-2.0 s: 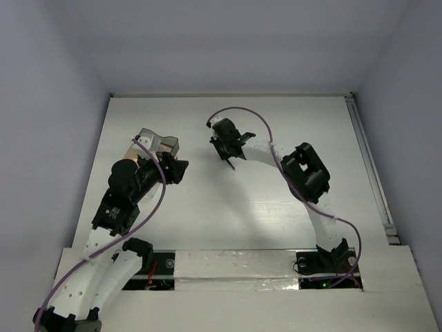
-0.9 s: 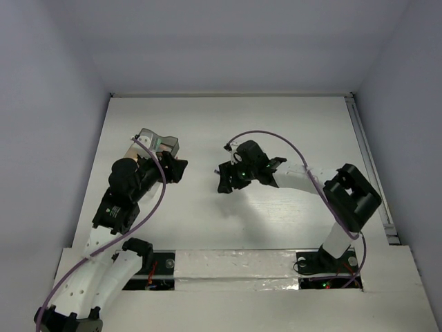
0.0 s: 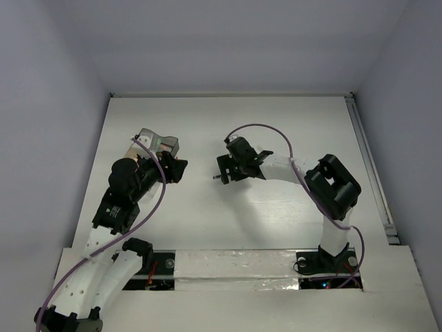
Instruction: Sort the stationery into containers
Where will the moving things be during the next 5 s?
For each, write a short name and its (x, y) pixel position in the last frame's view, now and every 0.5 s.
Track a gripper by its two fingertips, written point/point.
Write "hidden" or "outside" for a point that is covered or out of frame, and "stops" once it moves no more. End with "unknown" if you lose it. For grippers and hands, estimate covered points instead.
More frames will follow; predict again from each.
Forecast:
purple pen: (227, 174) (228, 173) (230, 171) (221, 164) (209, 155) (204, 155) (204, 158) (203, 160) (199, 158) (195, 156) (191, 154)
robot's left gripper: (172, 157)/(186, 160) (172, 157)/(186, 160) (173, 157)/(186, 160) (189, 163)/(199, 165) (197, 166)/(205, 167) (202, 164)/(208, 166) (204, 160)/(209, 161) (209, 163)/(212, 164) (210, 164)/(211, 164) (200, 161)/(201, 161) (191, 159)/(193, 159)
robot's right gripper: (223, 179)/(239, 174) (220, 170)/(233, 166) (225, 165)/(229, 164) (230, 166)/(230, 166) (206, 139)/(206, 139) (198, 145)/(198, 145) (197, 148)/(197, 148) (198, 148)/(198, 148) (202, 144)/(202, 144) (217, 142)/(223, 140) (259, 147)/(264, 147)

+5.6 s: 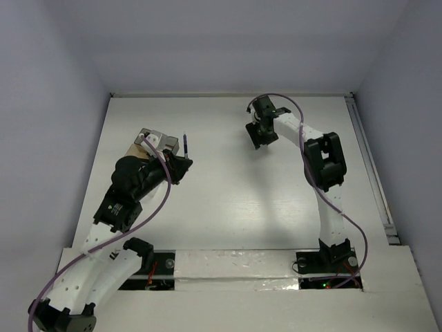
purple pen: (186, 151) (189, 153) (196, 157) (202, 161) (207, 163) (207, 163) (205, 162) (204, 164) (204, 166) (204, 168) (204, 164)
clear pen cap: (260, 149) (257, 152) (240, 149) (219, 138) (213, 131) (208, 136) (206, 140) (205, 143) (205, 146) (208, 148) (212, 145)
robot's left gripper: (189, 159)/(191, 160) (190, 159)/(191, 160) (199, 164)/(201, 165) (207, 170)/(208, 171) (210, 171)/(211, 172) (210, 170)/(211, 171) (208, 169)/(209, 170) (207, 170)/(209, 171) (206, 173)/(208, 174) (208, 173)/(209, 174) (204, 176)/(206, 177)
robot's right gripper: (257, 149)/(266, 145) (260, 149)/(262, 148) (239, 143)/(240, 143) (219, 126)/(220, 126) (213, 125)/(214, 125) (207, 130)/(208, 130) (205, 133)/(206, 133) (203, 140)/(204, 139) (203, 144)/(205, 143) (203, 146)/(204, 145) (208, 155)/(209, 155)

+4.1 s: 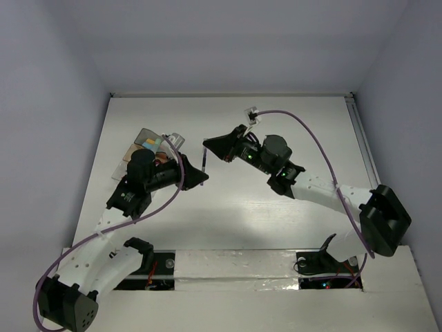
purple pen: (204, 166) (204, 168) (204, 162) (202, 154) (199, 152) (194, 152) (191, 152) stops
clear pen cap: (205, 146) (208, 148) (213, 143) (214, 152) (210, 154) (206, 151) (206, 151) (206, 151) (206, 158) (206, 163) hidden
robot's left gripper: (206, 173)/(208, 174) (207, 174)/(209, 175) (204, 174)/(206, 175) (205, 157)/(206, 157) (200, 159)/(201, 160) (192, 160)/(194, 161) stops
robot's right gripper: (203, 144)/(205, 143) (203, 147)/(205, 146) (208, 156)/(209, 156) (207, 188)/(208, 188) (236, 149)/(240, 148) (214, 143)/(227, 141) (203, 149)/(213, 143) (200, 149)/(208, 140) (202, 154)/(207, 148) (205, 156)/(213, 148) (204, 173)/(215, 168)

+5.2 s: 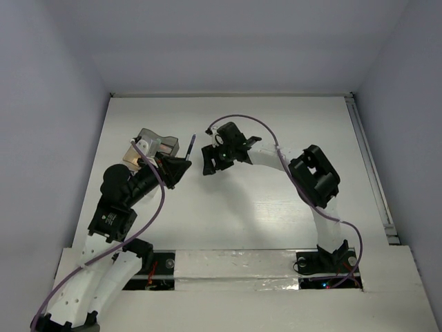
robot's right gripper: (203, 174)/(214, 169) (200, 165)/(211, 160) (203, 165)/(209, 162) (204, 164)/(205, 163) (229, 185)/(233, 180) (227, 191)/(236, 183) (218, 201)/(228, 196) (223, 186)/(235, 182) (217, 176)/(229, 172) (223, 175)/(231, 172) (228, 171)/(228, 171)

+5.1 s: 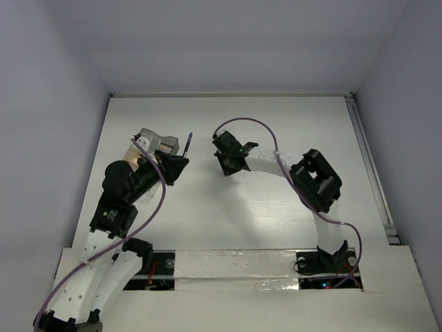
purple pen: (186, 150) (195, 160) (197, 162) (197, 160) (197, 159) (196, 159) (197, 157) (199, 159) (201, 167) (198, 168) (186, 149)
clear pen cap: hidden (223, 156) (211, 127) (206, 129) (203, 132) (202, 135) (201, 135) (201, 139) (199, 148) (194, 150) (175, 130)
robot's left gripper: (186, 157)/(187, 158) (195, 166)/(196, 167) (197, 169)/(198, 170) (197, 167)/(198, 168) (196, 167)/(198, 168) (195, 166)/(196, 167) (196, 163)/(198, 164) (203, 165)/(204, 166) (205, 173)/(206, 173) (205, 178)/(206, 179) (193, 153)/(194, 154)
robot's right gripper: (228, 171)/(228, 171) (223, 151)/(224, 151) (212, 119)/(212, 119) (206, 121)/(206, 121) (202, 124)/(202, 124) (201, 128)/(201, 128) (200, 130)/(200, 130) (199, 133)/(199, 133) (200, 145)/(201, 144) (197, 152)/(198, 152) (218, 162)/(227, 153)

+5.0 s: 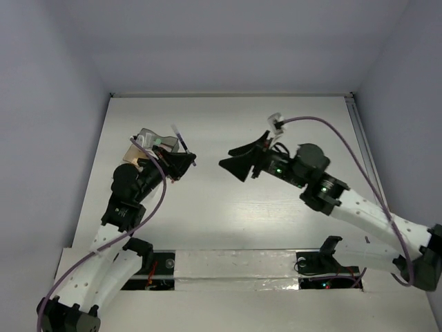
purple pen: (186, 149) (136, 160) (135, 178) hidden hidden hidden hidden hidden hidden hidden hidden
clear pen cap: (175, 130) (122, 147) hidden hidden hidden hidden hidden hidden hidden hidden hidden
red pen: (175, 170) (175, 170) (175, 170) (175, 170) (175, 170) (175, 170) hidden (179, 168) hidden hidden (230, 181)
robot's left gripper: (193, 153)/(194, 154) (144, 162)/(145, 160) (142, 176)/(143, 175) (138, 182)/(145, 173) (131, 156)/(144, 145) (153, 152)/(172, 152) (160, 156)/(180, 160) (158, 157)/(178, 162) (158, 158)/(177, 162) (165, 160)/(183, 162) (164, 159)/(182, 161)
robot's right gripper: (219, 162)/(227, 153) (230, 189)/(242, 183) (227, 192)/(239, 184) (227, 193)/(239, 185) (226, 194)/(231, 192) (192, 172)/(202, 169) (175, 168)/(187, 164) (176, 165)/(182, 163) (192, 166)/(193, 166) (228, 177)/(229, 177) (226, 180)/(233, 178)

